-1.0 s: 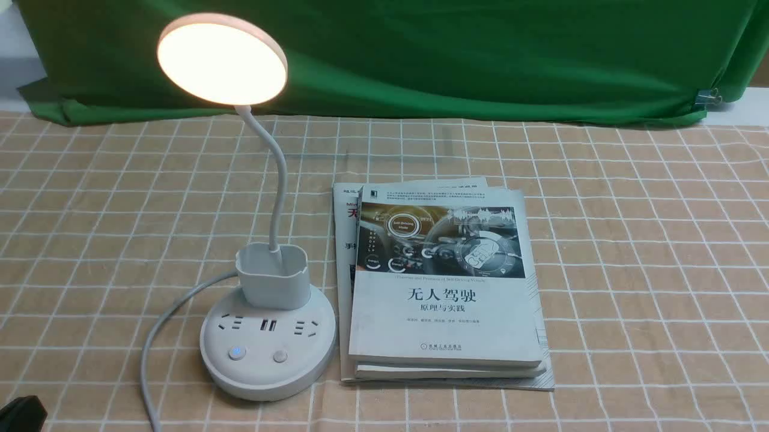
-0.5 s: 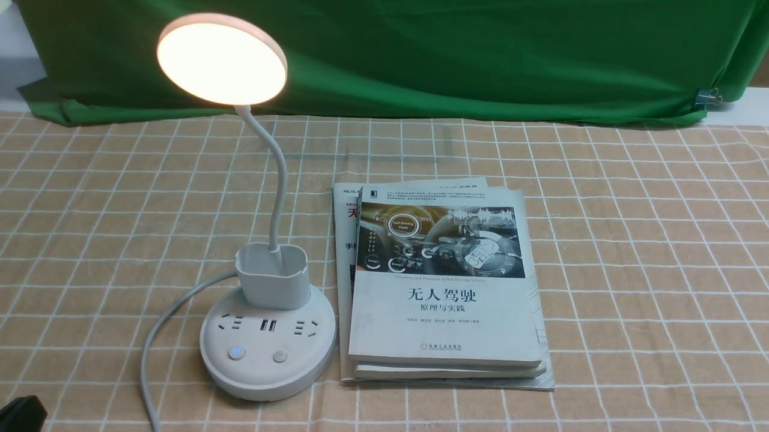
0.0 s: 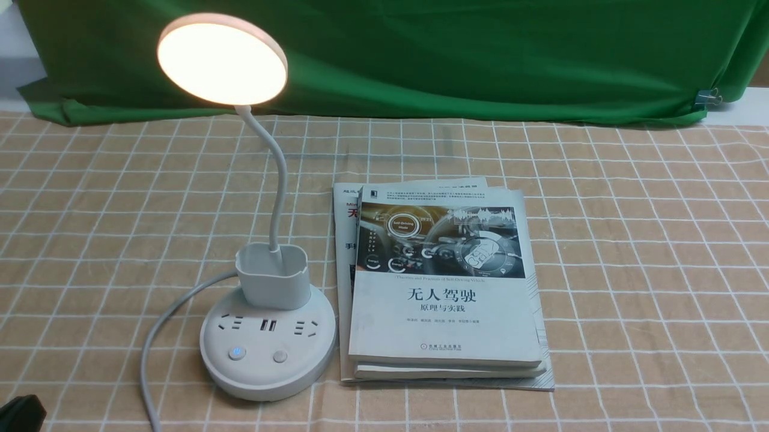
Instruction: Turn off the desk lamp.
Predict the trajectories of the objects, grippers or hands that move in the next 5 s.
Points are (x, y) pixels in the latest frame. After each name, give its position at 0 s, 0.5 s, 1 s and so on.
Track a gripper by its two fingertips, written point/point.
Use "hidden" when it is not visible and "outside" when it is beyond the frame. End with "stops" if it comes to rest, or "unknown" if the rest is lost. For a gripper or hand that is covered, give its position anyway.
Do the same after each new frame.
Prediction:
robot's left gripper: (15, 416)/(15, 416) (9, 361)/(9, 361) (59, 343)/(60, 343) (172, 392)/(173, 392) (264, 368)/(265, 369) (293, 366)/(293, 366) (276, 363)/(276, 363) (280, 367)/(280, 367) (279, 366)/(280, 366) (282, 355)/(282, 355) (284, 362)/(284, 363)

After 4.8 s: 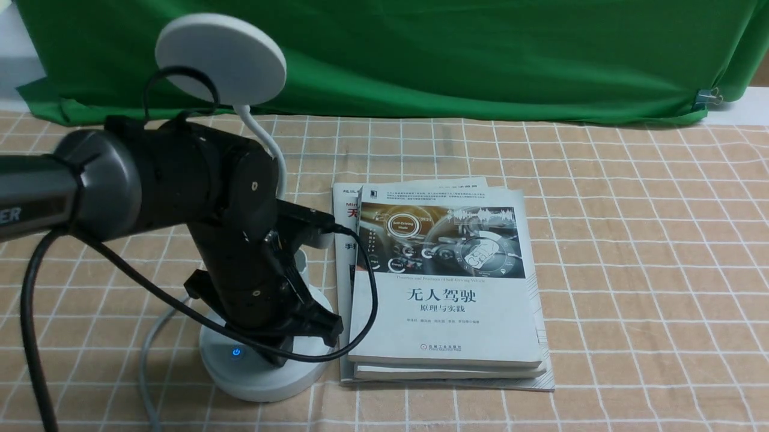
robot's left gripper: (283, 364)/(284, 364) (282, 347)/(283, 347) (282, 365)/(282, 365) (282, 344)/(283, 344) (232, 338)/(232, 338) (163, 401)/(164, 401) (160, 421)/(160, 422) outside (3, 417)/(4, 417) stops

